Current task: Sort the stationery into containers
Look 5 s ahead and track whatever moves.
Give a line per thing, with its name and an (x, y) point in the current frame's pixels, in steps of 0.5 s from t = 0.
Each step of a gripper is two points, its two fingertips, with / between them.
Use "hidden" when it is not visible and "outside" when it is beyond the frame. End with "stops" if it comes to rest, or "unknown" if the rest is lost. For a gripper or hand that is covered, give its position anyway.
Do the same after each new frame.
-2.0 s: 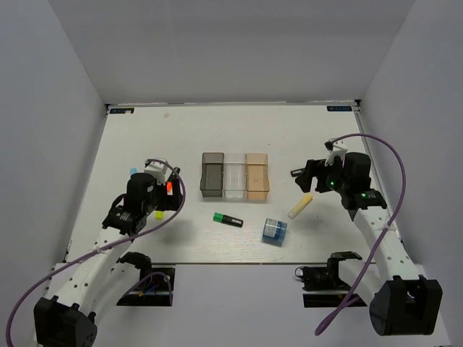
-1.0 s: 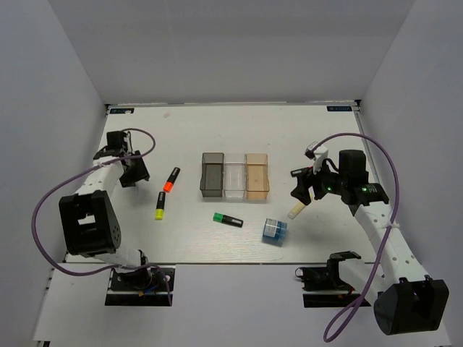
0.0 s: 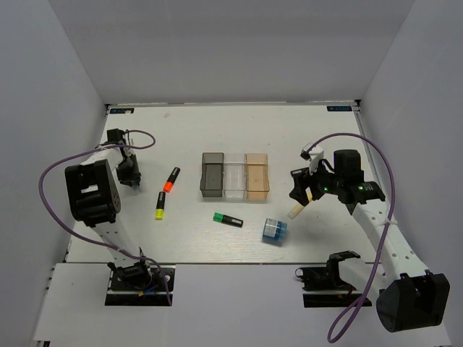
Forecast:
light blue stick with clear cap: (135, 181) (151, 159) (188, 161) (209, 167) (216, 174) stops
robot's left gripper: (132, 185)/(137, 184) (146, 169)/(152, 167) (203, 169)/(208, 169) (211, 171)/(216, 171) (216, 167)/(218, 167) (161, 179)/(176, 177) (163, 175)/(177, 174) (171, 185)/(174, 184) (170, 200)/(183, 199) stops
robot's right gripper: (290, 194)/(304, 182) (290, 194)/(304, 182) (289, 195)/(303, 183) (290, 195)/(304, 182) (291, 195)/(306, 182) (297, 192)/(306, 186) (298, 193)/(310, 185) (308, 199)/(314, 183) (307, 199)/(301, 183) (300, 213)/(292, 199) (299, 213)/(297, 210)

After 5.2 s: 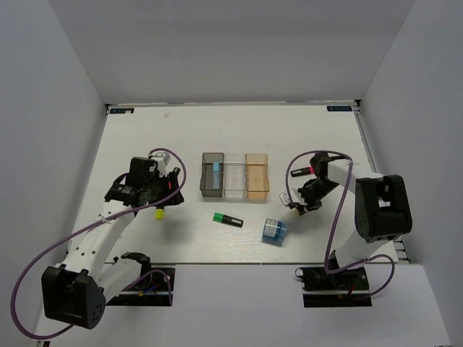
pale yellow stick with clear cap: (298, 210) (301, 193) (261, 169) (215, 155) (213, 168) (210, 175) stops
black highlighter with yellow cap: (160, 205) (160, 205) (160, 205) (160, 205) (160, 205) (160, 205) (160, 205) (160, 204) (165, 192) (201, 167) (233, 165)
robot's left gripper: (169, 200)/(183, 199) (168, 199)/(183, 199) (167, 201)/(181, 200) (160, 201)/(174, 199) (154, 204)/(169, 202) (151, 209)/(165, 207) (156, 207)/(164, 206) (156, 206)/(165, 205) (159, 205)/(165, 204) (203, 161)/(209, 162) (231, 172)/(237, 173)
robot's right gripper: (300, 213)/(298, 209) (302, 196)/(302, 191) (250, 169)/(252, 165) (210, 152)/(214, 152) (210, 163)/(215, 163) (209, 170)/(219, 170) (233, 146)/(244, 139) (270, 159)/(287, 145) (302, 153)/(304, 149) (310, 169)/(310, 153) (313, 165)/(311, 144)

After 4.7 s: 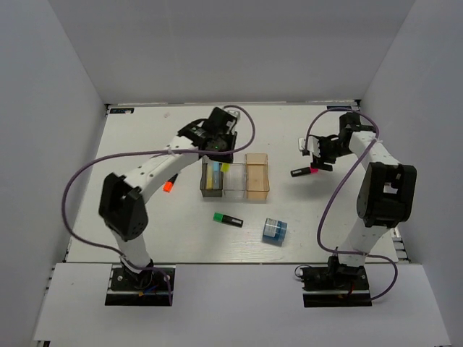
black highlighter with yellow cap: (227, 158) (236, 170) (228, 182) stops
black highlighter with pink cap: (305, 171) (305, 171) (305, 171) (305, 171) (305, 171) (302, 164) (278, 165) (252, 170) (245, 171) (237, 173) (237, 174)
robot's left gripper: (224, 159)/(231, 160) (233, 172)/(240, 173) (230, 167)/(243, 169) (171, 175)/(185, 172) (161, 178)/(178, 174) (161, 179)/(182, 177) (159, 182)/(179, 181) stops
robot's right gripper: (312, 168)/(311, 151) (313, 164)/(311, 143) (312, 173)/(306, 155) (309, 178)/(302, 164) (307, 175)/(304, 171) (307, 180)/(304, 175) (278, 163)/(274, 157) (249, 167)/(244, 163) (245, 175)/(241, 171) (235, 170)/(231, 166) (238, 176)/(225, 162)

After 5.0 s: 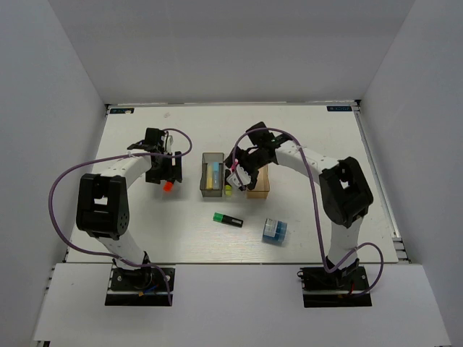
black highlighter with orange cap: (171, 179) (171, 179) (172, 181) (210, 162) (231, 177) (235, 182) hidden hidden hidden hidden hidden
black highlighter with green cap: (228, 220) (228, 220) (228, 220) (228, 220) (228, 220) (228, 220) (228, 220) (228, 220) (228, 220) (228, 221) (225, 205)
robot's left gripper: (161, 182)/(180, 181) (168, 179)/(183, 179) (170, 180)/(176, 180) (205, 158)/(212, 159) (230, 175)/(237, 176) (229, 161)/(247, 164) (190, 173)/(209, 174) (139, 213)/(164, 209) (136, 212)/(161, 208) stops
robot's right gripper: (238, 177)/(224, 162) (241, 137)/(236, 127) (279, 132)/(288, 109) (285, 176)/(288, 172) (275, 186)/(283, 179) (269, 196)/(276, 185) (248, 210)/(251, 201) (232, 222)/(237, 211) (229, 224)/(234, 212) (228, 225)/(230, 220) (224, 216)/(225, 210)

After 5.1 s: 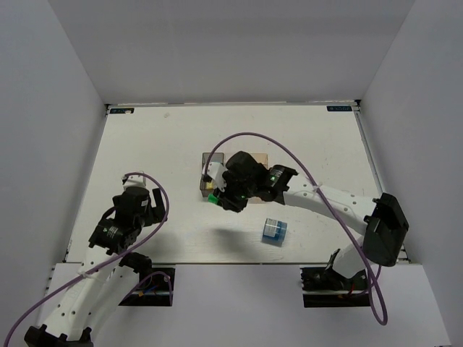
black highlighter with green cap: (224, 202) hidden hidden (241, 172) stops
blue jar with white label: (275, 231) (275, 231) (275, 231) (275, 231) (275, 231) (275, 231) (275, 231) (275, 231) (279, 233) (279, 233) (271, 206)
robot's right gripper: (225, 206)/(227, 201) (230, 162)/(235, 159) (231, 163)/(236, 161) (233, 170)/(236, 168) (273, 212)/(270, 206) (294, 236)/(273, 222) (287, 235)/(266, 221) (285, 236)/(264, 222) (290, 242)/(270, 229) (286, 242)/(269, 231) (266, 214)/(252, 197)

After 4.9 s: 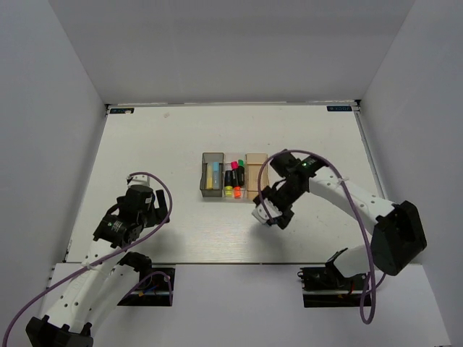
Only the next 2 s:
blue jar with white label: (273, 212) (258, 178) (256, 159) (258, 162) (258, 166)
robot's right gripper: (271, 223)/(256, 208) (251, 182)/(249, 163) (252, 166)/(255, 149) (256, 173)/(257, 157) (256, 175)/(257, 159)

